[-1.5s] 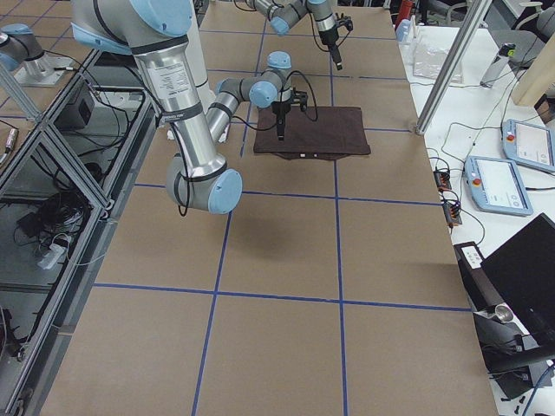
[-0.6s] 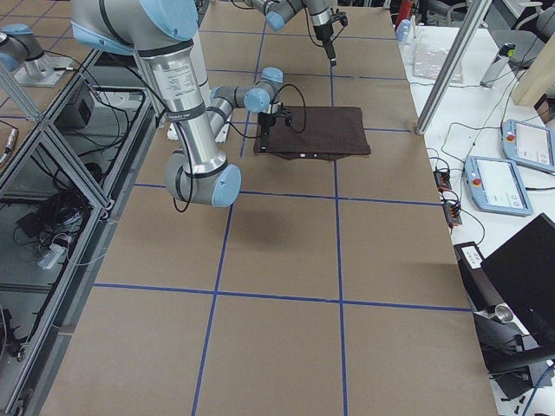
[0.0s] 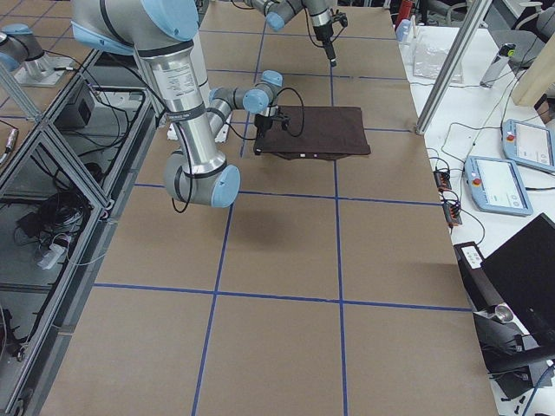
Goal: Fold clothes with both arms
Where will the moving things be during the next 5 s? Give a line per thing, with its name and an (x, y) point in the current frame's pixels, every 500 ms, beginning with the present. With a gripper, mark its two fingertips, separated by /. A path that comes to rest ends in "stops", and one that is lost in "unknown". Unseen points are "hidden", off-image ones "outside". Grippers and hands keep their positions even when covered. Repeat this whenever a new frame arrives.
robot's left gripper: (330, 59)/(333, 67) (330, 59)/(333, 67) (329, 59)/(333, 66) (329, 59)/(333, 66) (329, 59)/(333, 67) (327, 61)/(330, 69) (301, 79)/(308, 85) (277, 95)/(286, 101) (261, 101)/(268, 108) (258, 103)/(264, 109) (259, 106)/(262, 109)
robot's right gripper: (258, 143)/(257, 155) (256, 145)/(255, 157) (256, 148)/(256, 159) (258, 154)/(258, 165) (257, 160)/(256, 172) (270, 150)/(269, 163) (291, 126)/(291, 143) (292, 115)/(292, 133) stops

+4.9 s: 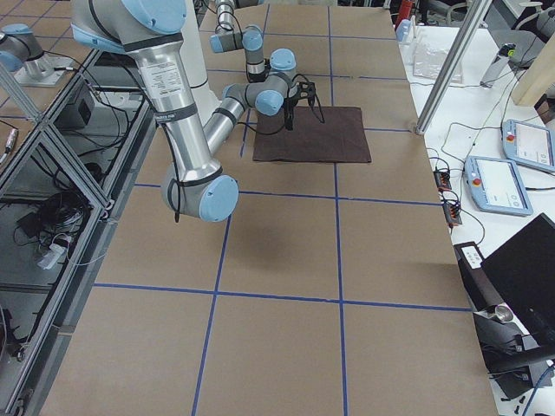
robot's right gripper: (291, 111)/(290, 129) (291, 111)/(290, 129) (289, 115)/(285, 132) (277, 130)/(268, 145) (264, 140)/(254, 153) (262, 141)/(252, 153) (264, 141)/(253, 154) (265, 145)/(253, 158) stops

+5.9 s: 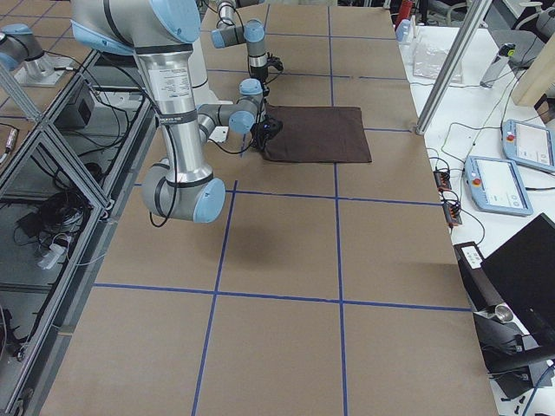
dark brown garment: (313, 134) (308, 130) (302, 126) (298, 125) (294, 123) (297, 122) (307, 122) (316, 121) stops
robot's left gripper: (263, 103)/(263, 103) (263, 101)/(263, 101) (257, 84)/(257, 84) (245, 81)/(245, 81) (257, 78)/(258, 78) (306, 81)/(306, 82) (341, 90)/(342, 91) (345, 85)/(351, 88) (347, 66)/(353, 70) (346, 73)/(351, 78) (346, 74)/(351, 79)
robot's right gripper: (263, 151)/(263, 151) (265, 145)/(265, 146) (261, 134)/(260, 134) (248, 121)/(248, 122) (266, 122)/(266, 122) (309, 122)/(309, 122) (341, 134)/(338, 138) (354, 125)/(344, 140) (347, 124)/(343, 140) (337, 122)/(337, 138) (321, 127)/(323, 141)

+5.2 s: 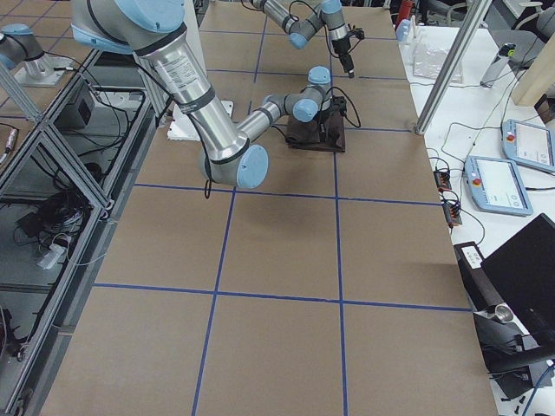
robot's right gripper: (320, 128)/(322, 142) (318, 135)/(319, 142) (319, 140)/(319, 140) (328, 137)/(328, 137) (338, 137)/(338, 137) (330, 131)/(330, 134) (335, 120)/(333, 134) (345, 130)/(334, 143) (345, 138)/(331, 149) (342, 141)/(334, 148) (344, 145)/(343, 145)

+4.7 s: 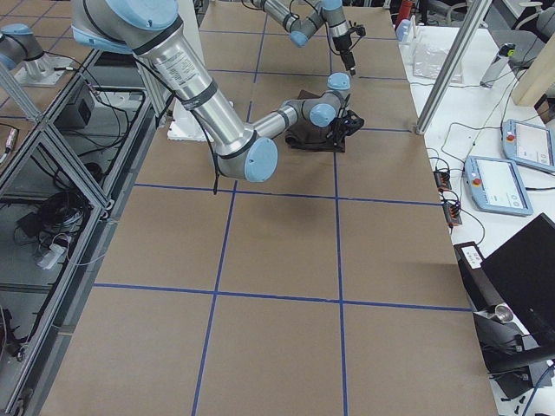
dark brown garment: (316, 122) (317, 124) (321, 128) (323, 131) (323, 131) (323, 131) (323, 131) (323, 132) (326, 133) (332, 136) (339, 139)
robot's right gripper: (342, 144)/(338, 147) (349, 147)/(348, 147) (355, 150)/(350, 154) (356, 136)/(344, 148) (334, 134)/(328, 148) (331, 138)/(328, 152) (330, 143)/(327, 156) (329, 149)/(328, 154) (330, 150)/(330, 150) (343, 147)/(342, 147) (357, 144)/(357, 144)

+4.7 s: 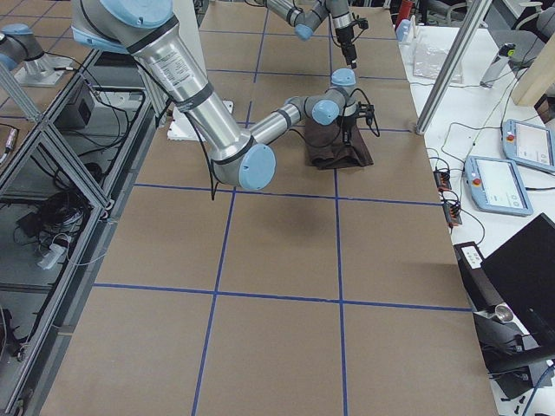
dark brown garment: (335, 138) (342, 141) (346, 142) stops
robot's left gripper: (348, 66)/(353, 69) (349, 65)/(353, 69) (348, 65)/(353, 69) (346, 52)/(349, 56) (346, 6)/(343, 15) outside outside outside outside outside outside
robot's right gripper: (348, 147)/(347, 147) (366, 148)/(366, 148) (379, 151)/(379, 158) (380, 150)/(381, 166) (368, 180)/(371, 200) (333, 225)/(336, 251) (313, 233)/(314, 260) (308, 231)/(309, 259) (307, 232)/(306, 260) (295, 261)/(295, 292) (290, 265)/(289, 297)

